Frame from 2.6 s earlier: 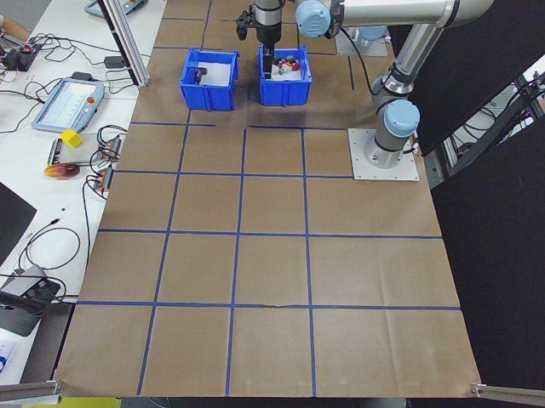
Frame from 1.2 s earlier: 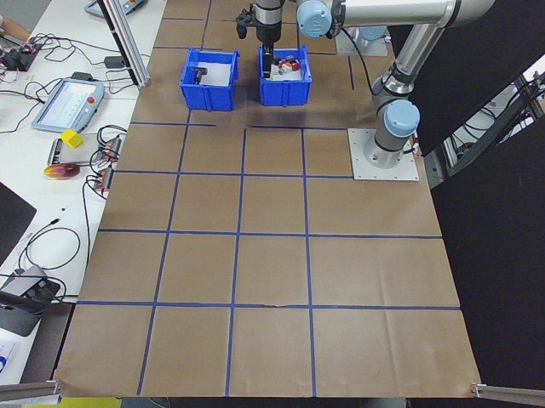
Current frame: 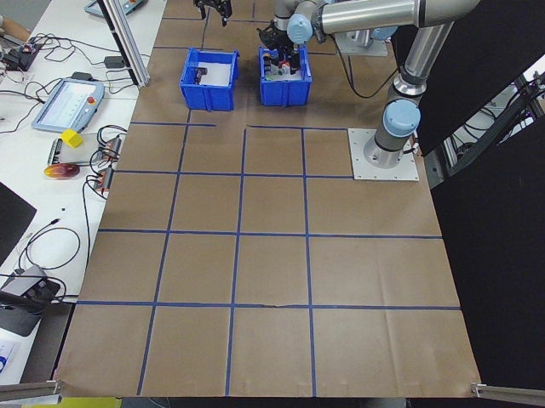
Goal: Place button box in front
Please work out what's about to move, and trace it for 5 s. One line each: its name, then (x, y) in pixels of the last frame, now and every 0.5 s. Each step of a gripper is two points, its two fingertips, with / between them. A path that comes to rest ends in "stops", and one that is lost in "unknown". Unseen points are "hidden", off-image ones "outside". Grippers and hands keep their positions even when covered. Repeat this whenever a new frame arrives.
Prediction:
blue bin with colored buttons: (285, 76) (285, 76) (285, 76) (285, 76) (284, 76) (277, 75) (267, 74) (246, 73) (226, 72) (209, 72) (208, 72)
blue bin with one dark part: (209, 80) (209, 80) (209, 80) (209, 80) (208, 78) (198, 63) (194, 48) (209, 33) (224, 17) (240, 5) (260, 4)
left gripper: (204, 19)/(224, 25) (208, 40)/(229, 44) (213, 60)/(234, 62) (220, 68)/(238, 69) (225, 72)/(240, 73) (218, 59)/(227, 60) (213, 49)/(218, 50) outside outside outside outside
right gripper: (294, 73)/(280, 65) (308, 69)/(290, 64) (320, 66)/(300, 63) (316, 70)/(300, 68) (311, 73)/(300, 72) (303, 72)/(295, 71) (291, 71)/(286, 70) (271, 70)/(265, 70) (250, 70)/(245, 69) (233, 69)/(228, 68) (232, 70)/(227, 69)

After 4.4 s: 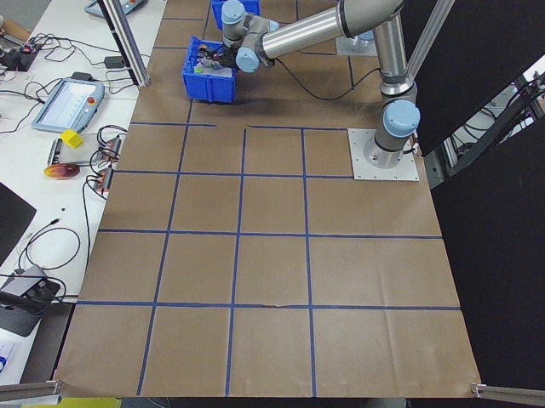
blue bin with one dark part: (235, 5) (257, 4) (264, 4) (270, 4) (276, 5) (279, 18) (282, 30) (287, 42) (291, 52) (291, 60) (292, 68)
left gripper: outside outside outside outside outside outside (302, 26)/(307, 26) (306, 34)/(310, 34) (310, 44)/(315, 44) (309, 52)/(316, 51) (309, 59)/(317, 58)
right gripper: (233, 69)/(228, 68) (232, 70)/(227, 69) (233, 70)/(227, 69) (234, 70)/(228, 70) (237, 70)/(229, 69) (249, 64)/(237, 58) (261, 58)/(244, 47) (266, 57)/(257, 44) (268, 60)/(269, 47) (272, 69)/(275, 54) (276, 77)/(279, 62)

